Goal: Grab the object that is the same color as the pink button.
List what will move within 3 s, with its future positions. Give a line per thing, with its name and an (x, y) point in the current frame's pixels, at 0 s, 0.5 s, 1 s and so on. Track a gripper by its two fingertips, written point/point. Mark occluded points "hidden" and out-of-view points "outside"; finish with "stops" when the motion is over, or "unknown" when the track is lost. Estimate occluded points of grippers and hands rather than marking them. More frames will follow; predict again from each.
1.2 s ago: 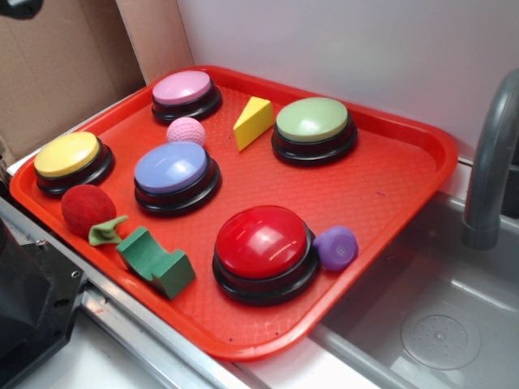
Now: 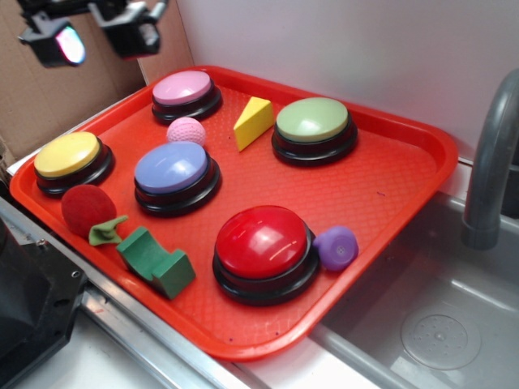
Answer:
pink golf ball: (186, 136) (186, 136) (186, 136) (186, 136) (183, 125) (175, 86) (171, 36)
robot's right gripper: (90, 77)/(150, 68) (140, 103)/(196, 89) (158, 125)/(211, 112) (165, 148)/(217, 137) (171, 148)/(209, 140) (172, 92)/(206, 93) (175, 32)/(207, 32)

